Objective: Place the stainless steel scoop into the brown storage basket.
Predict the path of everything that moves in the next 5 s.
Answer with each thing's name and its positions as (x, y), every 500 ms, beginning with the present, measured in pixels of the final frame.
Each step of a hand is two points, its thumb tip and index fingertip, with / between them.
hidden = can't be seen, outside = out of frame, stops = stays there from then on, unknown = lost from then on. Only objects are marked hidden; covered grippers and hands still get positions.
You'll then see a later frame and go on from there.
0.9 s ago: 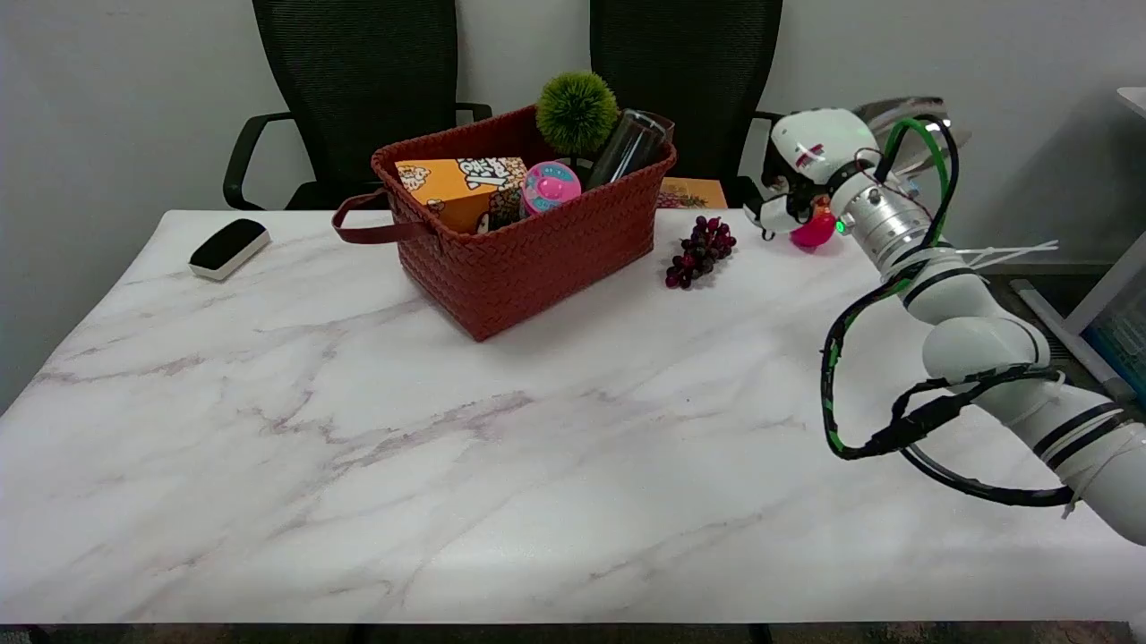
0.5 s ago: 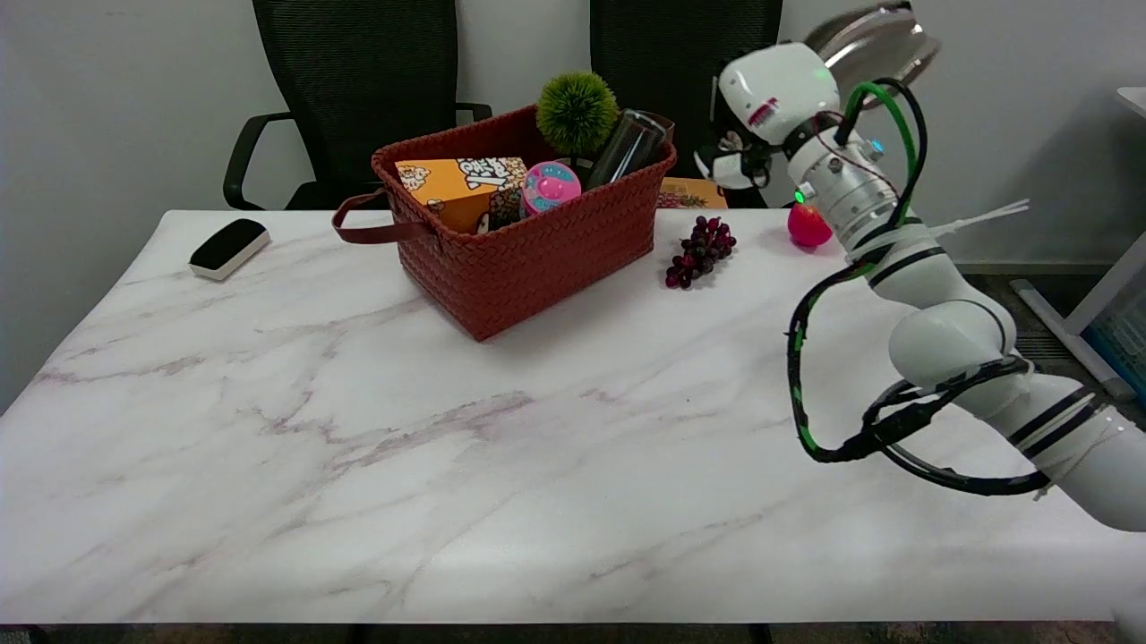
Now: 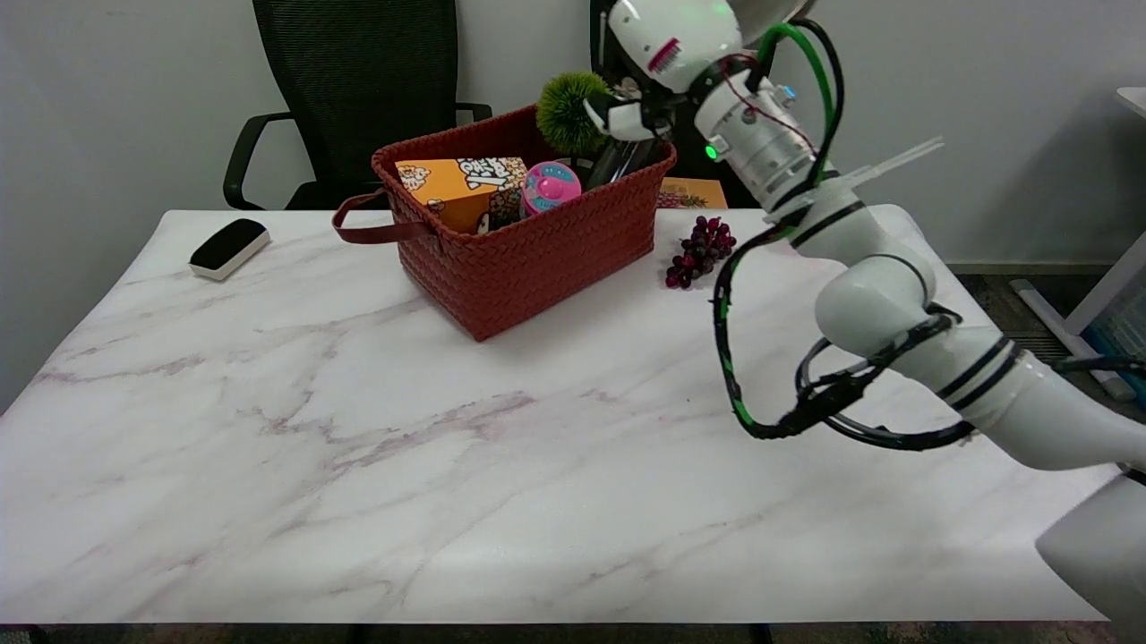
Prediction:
stainless steel scoop: (747, 11) (638, 18) (551, 54) (482, 101) (472, 122) (490, 137) (497, 144) (491, 156) (478, 170) stops
white five-fingered robot hand: (589, 104)/(630, 93) (498, 91)/(543, 82) (413, 126)/(453, 111) (347, 177)/(385, 158) (333, 196)/(374, 177) (314, 244)/(389, 179) (297, 233)/(396, 176) (292, 222)/(362, 157) (286, 215)/(340, 72) (278, 195)/(334, 47) (288, 182)/(345, 15)

